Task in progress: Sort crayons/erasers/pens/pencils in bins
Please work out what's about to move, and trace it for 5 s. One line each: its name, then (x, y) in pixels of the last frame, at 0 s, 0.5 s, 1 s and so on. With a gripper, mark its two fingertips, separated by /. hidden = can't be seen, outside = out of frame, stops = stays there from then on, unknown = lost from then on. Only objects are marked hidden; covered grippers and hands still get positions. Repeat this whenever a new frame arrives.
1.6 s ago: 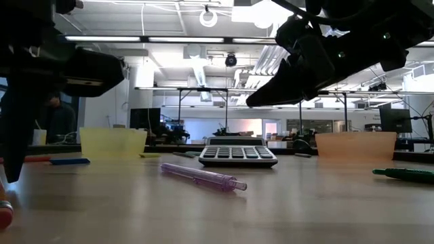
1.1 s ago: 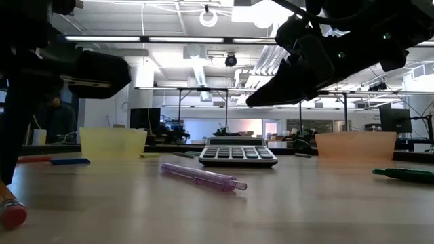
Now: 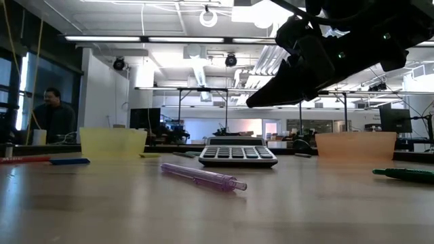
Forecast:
robot's right gripper: (248, 103)/(248, 103) (248, 103)/(248, 103) (250, 100)/(250, 101) (252, 98)/(252, 98) stops

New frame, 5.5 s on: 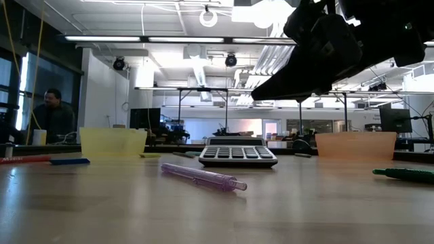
translucent purple pen: (203, 178) (203, 178) (203, 178) (203, 178) (203, 178) (203, 178) (205, 177) (207, 175) (213, 169) (263, 101) (323, 75)
robot's left gripper: outside outside outside outside (90, 19)/(90, 19) (138, 29)/(138, 29) (137, 37)/(137, 37) stops
robot's right gripper: (254, 95)/(254, 96) (254, 95)/(254, 96) (254, 95)/(254, 96) (255, 94)/(254, 94) (254, 93)/(254, 93) (247, 92)/(248, 94) (216, 132)/(231, 139) (223, 194)/(236, 186) (252, 180)/(254, 178) (283, 102)/(284, 101) (339, 72)/(340, 71)

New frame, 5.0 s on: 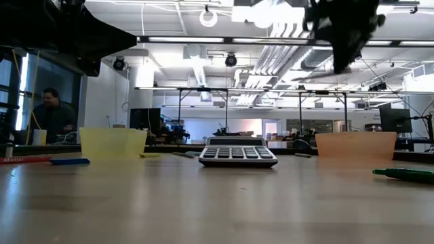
translucent purple pen: (323, 75) (346, 104) (346, 119) (348, 131) hidden hidden hidden hidden hidden hidden hidden
robot's left gripper: (136, 39)/(136, 39) (137, 40)/(137, 40) (138, 42)/(138, 42) (138, 44)/(138, 44) (137, 44)/(137, 44) (137, 48)/(137, 48) (141, 52)/(141, 52) (141, 48)/(141, 48) (148, 72)/(148, 72) (95, 110)/(94, 110) (66, 152)/(61, 157)
robot's right gripper: (339, 72)/(340, 71) (360, 102)/(362, 102) (356, 119)/(358, 119) (357, 131)/(359, 130) (353, 142)/(355, 142) (354, 142)/(361, 139) (321, 108)/(323, 108) (289, 96)/(289, 96) (280, 98)/(280, 98) stops

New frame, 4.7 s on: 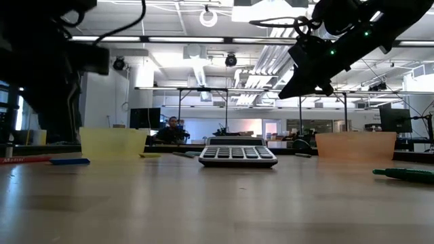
blue eraser: (70, 161) (72, 161) (75, 161) (79, 161) (83, 161) (83, 161) (88, 161) (93, 152) (123, 126) (158, 96) (178, 77)
robot's left gripper: (72, 138)/(69, 138) (64, 158)/(57, 164) (63, 163)/(55, 167) (79, 153)/(75, 155) (77, 153)/(77, 153) (75, 153)/(61, 161) (80, 162)/(76, 165) (84, 148)/(84, 148) (101, 126)/(101, 126) (147, 84)/(147, 84) (165, 58)/(165, 58)
robot's right gripper: (280, 97)/(280, 97) (279, 96)/(280, 96) (279, 96)/(279, 96) (279, 96)/(279, 96) (279, 96)/(279, 96) (279, 96)/(279, 96) (279, 96)/(279, 96) (278, 95)/(278, 95) (267, 81)/(267, 82) (229, 64)/(226, 70) (196, 75)/(196, 79)

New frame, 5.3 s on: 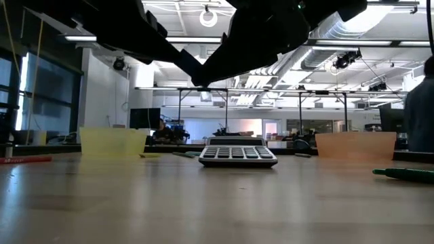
robot's left gripper: (179, 56)/(179, 56) (182, 49)/(181, 48) (173, 44)/(169, 39) (145, 17)/(145, 17) (61, 2)/(61, 2) outside outside outside (14, 9)/(14, 9) (163, 11)/(163, 11) (188, 30)/(188, 30)
robot's right gripper: (198, 79)/(197, 81) (205, 72)/(205, 72) (372, 43)/(370, 45) outside outside outside outside outside (397, 55)/(397, 55) (269, 68)/(269, 68) (269, 85)/(269, 85)

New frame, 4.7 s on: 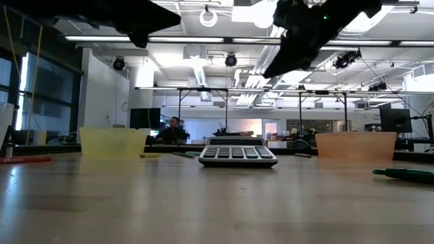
dark grey crayon: (302, 155) (302, 155) (302, 155) (302, 155) (302, 155) (302, 155) (302, 155) (302, 155) (298, 155) (288, 155) (269, 134)
robot's left gripper: (180, 20)/(180, 20) (188, 38)/(188, 38) (169, 66)/(169, 66) (165, 75)/(165, 75) stops
robot's right gripper: (265, 77)/(265, 77) (271, 89)/(271, 89) (274, 107)/(274, 107) (288, 122)/(289, 122) (296, 140)/(304, 139) (301, 145)/(309, 144) (302, 150)/(310, 148) (301, 157)/(309, 156) (293, 158)/(299, 157) (295, 159)/(296, 159) (270, 135)/(271, 135)

